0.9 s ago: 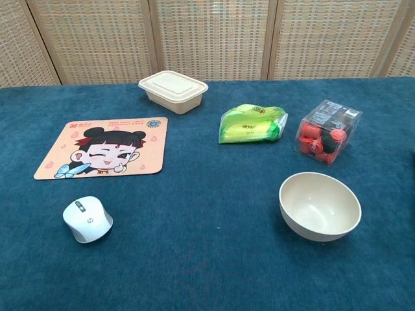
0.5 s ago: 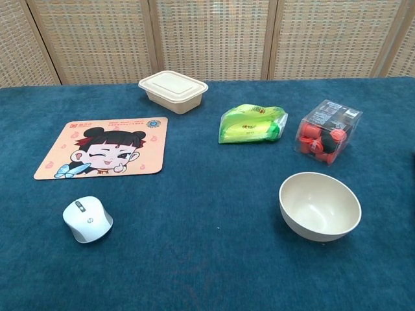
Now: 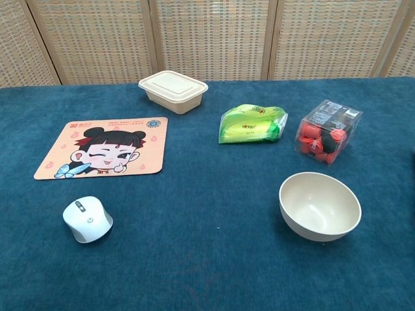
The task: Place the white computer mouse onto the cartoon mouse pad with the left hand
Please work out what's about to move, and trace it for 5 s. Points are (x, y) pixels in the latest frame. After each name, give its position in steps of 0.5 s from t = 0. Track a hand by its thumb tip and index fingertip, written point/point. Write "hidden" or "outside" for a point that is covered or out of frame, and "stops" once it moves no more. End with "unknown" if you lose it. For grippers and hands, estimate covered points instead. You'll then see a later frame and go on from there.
white computer mouse: (88, 220) (88, 220) (88, 220) (88, 220) (88, 220) (88, 220) (85, 221) (85, 206) (81, 171) (88, 143) (95, 140)
left robot hand: outside outside (0, 213)/(53, 146) (32, 223)/(86, 170) (51, 226)/(101, 186) (60, 231)/(104, 199) (65, 234)/(104, 208) (67, 218)/(103, 196) (65, 182)/(98, 161) (74, 152)/(104, 135) (81, 148)/(109, 132)

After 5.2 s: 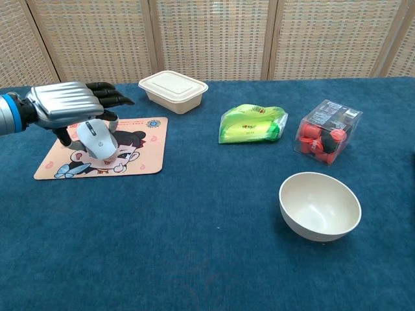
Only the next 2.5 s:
white computer mouse: (97, 139) (99, 138) (106, 138) (112, 139) stops
left robot hand: (84, 146)/(112, 132) (86, 144)/(113, 131) (89, 143)/(125, 118) (87, 143)/(133, 99) (73, 153)/(117, 87) outside

